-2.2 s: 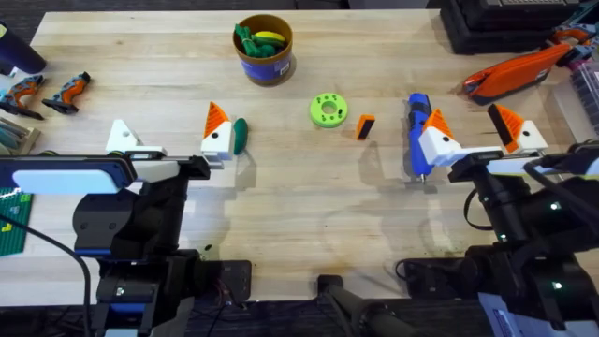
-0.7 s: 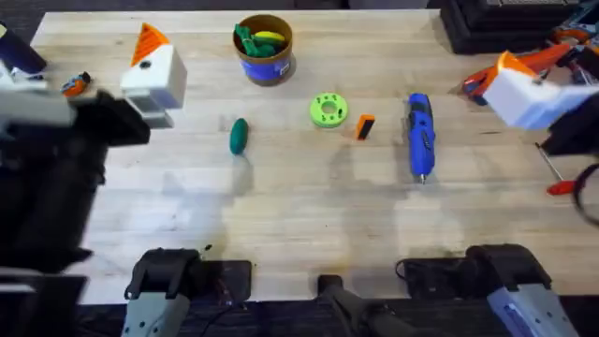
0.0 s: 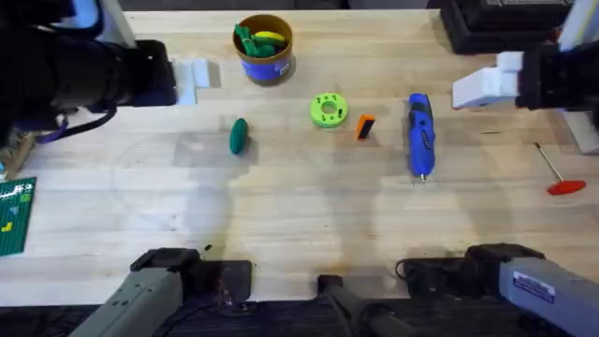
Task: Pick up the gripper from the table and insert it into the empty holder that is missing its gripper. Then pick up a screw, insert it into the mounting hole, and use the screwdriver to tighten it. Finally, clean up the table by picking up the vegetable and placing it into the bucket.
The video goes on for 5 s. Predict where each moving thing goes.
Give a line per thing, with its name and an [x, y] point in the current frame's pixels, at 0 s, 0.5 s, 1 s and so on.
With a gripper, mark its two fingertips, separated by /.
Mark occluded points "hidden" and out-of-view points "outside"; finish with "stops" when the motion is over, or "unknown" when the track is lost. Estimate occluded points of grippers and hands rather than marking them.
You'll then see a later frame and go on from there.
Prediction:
green toy cucumber: [239, 137] [239, 137] [239, 137] [239, 137] [230, 136] stops
robot's left gripper: [143, 78]/[202, 75] [156, 84]/[211, 80] [190, 116]/[240, 116] [214, 132]/[254, 133] [233, 136]/[243, 137] [238, 137]/[238, 137] [233, 128]/[233, 128] [212, 82]/[212, 82] [184, 81]/[238, 83] [184, 77]/[239, 79] [179, 47]/[235, 49]

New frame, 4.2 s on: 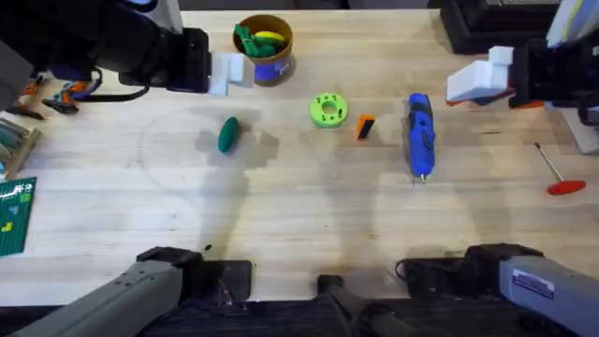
robot's left gripper: [184, 75]/[239, 78] [184, 64]/[238, 67] [164, 30]/[226, 32] [117, 27]/[188, 24] [117, 53]/[185, 49] [135, 79]/[198, 78] [172, 84]/[231, 95] [245, 120]/[285, 150] [265, 135]/[297, 173] [274, 143]/[302, 185] [276, 145]/[304, 190]

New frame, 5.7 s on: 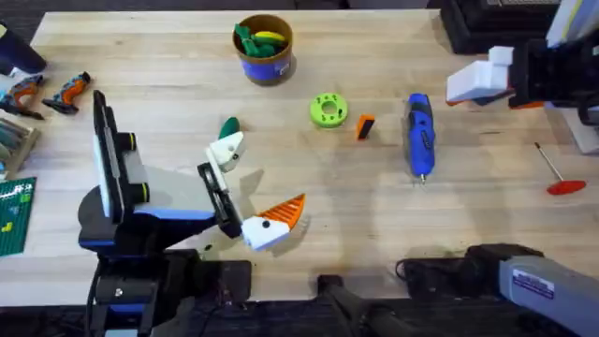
robot's right gripper: [455, 100]/[511, 103] [455, 100]/[511, 103] [455, 100]/[511, 103] [455, 96]/[510, 100] [443, 105]/[498, 110] [398, 97]/[456, 100] [377, 97]/[432, 100] [355, 113]/[401, 113] [350, 118]/[386, 119] [352, 120]/[383, 123] [364, 122]/[370, 122]

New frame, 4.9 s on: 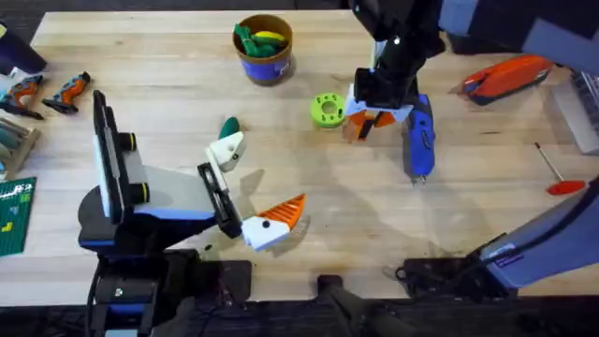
orange gripper fingertip with black pad: [365, 127] [365, 120] [373, 90] [361, 58] [331, 40] [318, 62] [301, 102] [289, 135] [283, 148] [277, 155] [273, 153]
robot's right gripper: [360, 122]/[374, 123] [367, 122]/[367, 122] [388, 75]/[388, 75] [369, 64]/[369, 64] [343, 48]/[343, 48] [331, 68]/[331, 68] [313, 105]/[313, 105] [304, 137]/[304, 137] [302, 145]/[302, 145] [294, 154]/[294, 154] [290, 144]/[290, 144]

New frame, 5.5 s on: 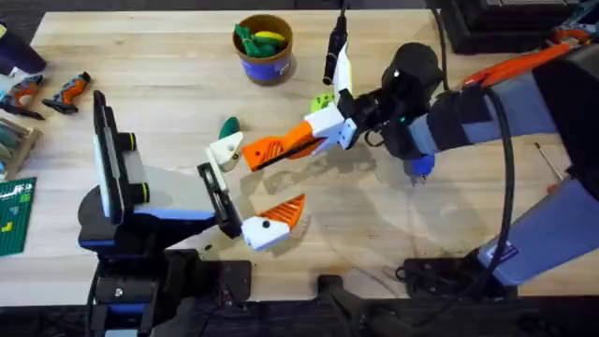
orange gripper fingertip with black pad: [269, 152] [266, 151] [264, 150] [261, 150] [257, 149] [249, 149] [245, 149] [242, 148] stops
robot's right gripper: [285, 148]/[285, 148] [283, 147]/[283, 147] [280, 146]/[280, 146] [276, 147]/[276, 147] [274, 146]/[274, 146] [264, 146]/[264, 146] [258, 145]/[258, 145] [256, 140]/[256, 140] [255, 138]/[255, 138] stops

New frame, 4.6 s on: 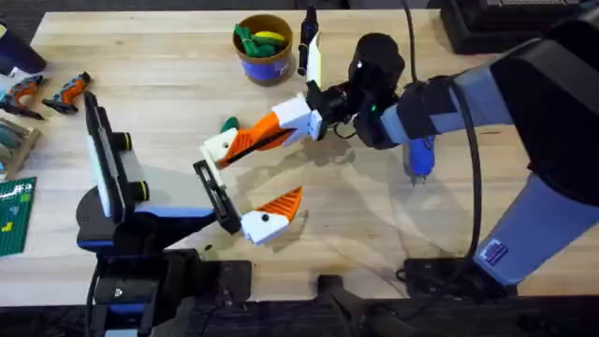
robot's right gripper: [254, 138]/[254, 138] [252, 136]/[252, 136] [254, 139]/[254, 139] [255, 140]/[255, 140] [255, 140]/[255, 140] [250, 128]/[257, 146] [275, 99]/[281, 120] [333, 70]/[349, 86] [358, 71]/[391, 62] [365, 96]/[396, 78] [351, 103]/[378, 86]

